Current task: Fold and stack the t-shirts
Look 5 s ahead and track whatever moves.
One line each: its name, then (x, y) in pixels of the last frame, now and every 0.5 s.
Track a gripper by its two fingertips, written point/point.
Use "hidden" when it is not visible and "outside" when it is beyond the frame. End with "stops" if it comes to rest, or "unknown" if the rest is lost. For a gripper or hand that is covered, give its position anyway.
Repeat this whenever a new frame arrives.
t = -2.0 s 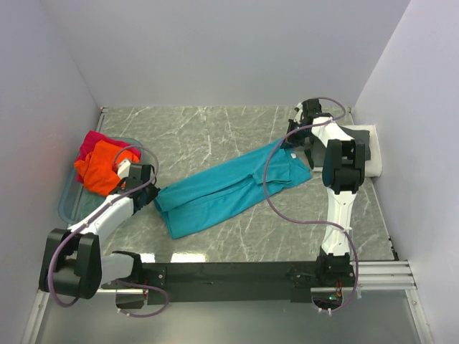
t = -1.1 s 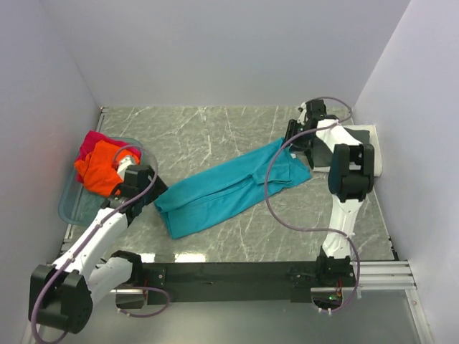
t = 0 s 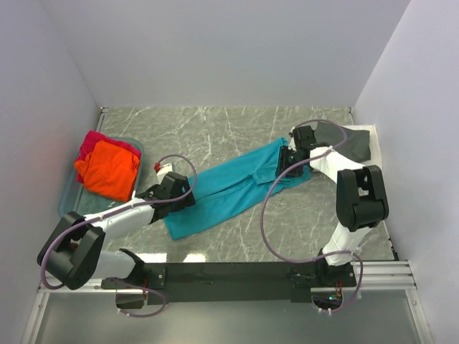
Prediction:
teal t-shirt: (231, 189) (243, 191) (241, 196) (242, 189) (247, 186) stops
robot's left gripper: (174, 204)/(192, 199) (190, 211)/(208, 206) (199, 228)/(216, 222) (222, 231)/(238, 227) (242, 226)/(259, 224) (222, 204)/(242, 201) (204, 230)/(223, 226) (210, 238)/(227, 234) (216, 240)/(228, 238) (220, 246)/(223, 245) (223, 247)/(223, 247)
robot's right gripper: (276, 174)/(285, 176) (271, 161)/(280, 163) (257, 154)/(266, 154) (235, 141)/(245, 142) (228, 135)/(238, 136) (251, 113)/(263, 112) (265, 200)/(278, 200) (267, 229)/(279, 231) (265, 241)/(278, 244) (263, 241)/(274, 244) (267, 245)/(267, 245)

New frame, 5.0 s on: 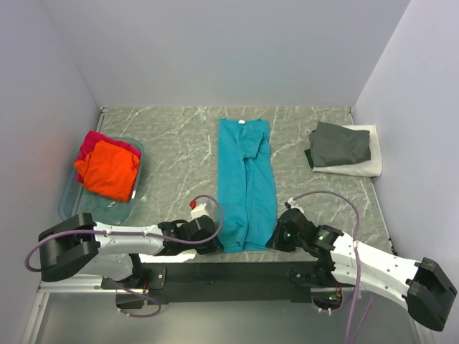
teal t-shirt: (247, 186) (246, 190) (245, 185) (245, 177) (246, 172) (246, 167) stops
robot's left gripper: (222, 247)/(222, 247) (222, 248)/(222, 248) (222, 238)/(222, 238) (221, 218)/(221, 218) (224, 188)/(224, 188) (223, 172)/(223, 172) (222, 171)/(222, 171) (213, 161)/(228, 158) (234, 177)/(249, 178) (242, 191)/(257, 193) (243, 197)/(256, 199)
robot's right gripper: (267, 245)/(267, 245) (269, 249)/(269, 249) (260, 232)/(260, 232) (265, 206)/(265, 206) (263, 187)/(263, 187) (264, 168)/(264, 168) (266, 171)/(266, 171) (260, 160)/(273, 162) (249, 176)/(262, 176) (245, 177)/(257, 178) (248, 153)/(260, 154)

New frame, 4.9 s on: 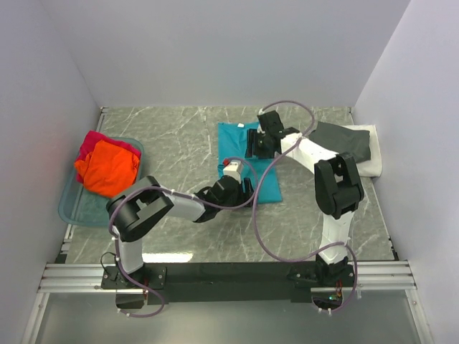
teal t-shirt: (247, 164) (245, 173) (245, 173) (245, 173) (245, 173) (245, 173) (245, 176) (245, 189) (242, 207) (240, 217) (238, 215)
robot's left gripper: (243, 195)/(257, 197) (237, 204)/(252, 206) (223, 195)/(242, 197) (205, 201)/(223, 200) (207, 207)/(223, 206) (212, 208)/(221, 208) (216, 210)/(216, 210) (218, 223)/(218, 223) (216, 237)/(216, 237) (217, 234)/(217, 234) (215, 214)/(215, 214)
robot's right gripper: (247, 156)/(259, 157) (259, 164)/(272, 165) (264, 199)/(277, 201) (261, 206)/(274, 208) (260, 211)/(273, 213) (260, 211)/(273, 213) (266, 216)/(266, 216) (268, 230)/(268, 230) (267, 249)/(267, 249) (268, 245)/(268, 245) (268, 223)/(268, 223)

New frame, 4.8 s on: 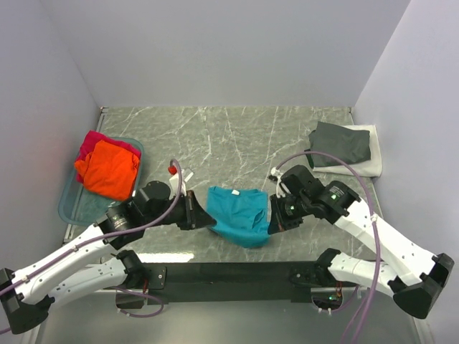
teal t-shirt: (239, 215) (237, 214) (235, 212) (236, 209) (237, 207) stops
robot's left gripper: (215, 221)/(215, 221) (214, 206)/(214, 206) (212, 198)/(212, 198) (208, 192)/(214, 189) (204, 171)/(215, 167) (219, 191)/(231, 190) (232, 202)/(244, 202) (233, 202)/(245, 201) (228, 197)/(241, 196) (208, 207)/(221, 205) (208, 211)/(221, 209)
robot's right gripper: (270, 231)/(270, 231) (268, 208)/(268, 208) (263, 200)/(263, 200) (259, 189)/(265, 189) (256, 175)/(269, 175) (236, 195)/(248, 194) (248, 187)/(261, 187) (249, 218)/(262, 218) (249, 216)/(265, 216) (255, 201)/(271, 203) (251, 205)/(265, 209)

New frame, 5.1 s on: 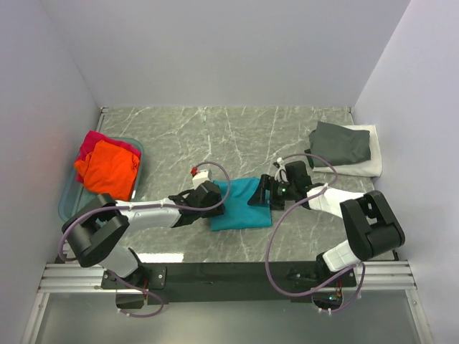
teal t-shirt: (240, 204) (241, 199) (249, 186) (272, 162) (316, 129) (336, 131) (341, 139) (344, 142) stops
robot's left gripper: (211, 209)/(224, 208) (217, 207)/(229, 205) (213, 207)/(226, 205) (194, 211)/(207, 208) (195, 210)/(207, 207) (198, 207)/(210, 204) (200, 206)/(212, 203) (196, 209)/(208, 206) (189, 205)/(202, 202) (174, 199)/(193, 194) (167, 195)/(187, 188)
robot's right gripper: (248, 203)/(261, 207) (238, 202)/(248, 204) (245, 203)/(246, 203) (276, 158)/(277, 158) (326, 123)/(328, 123) (342, 129)/(344, 130) (352, 142)/(354, 142) (346, 146)/(365, 151) (358, 130)/(380, 138) (327, 136)/(348, 145) (263, 178)/(282, 177)

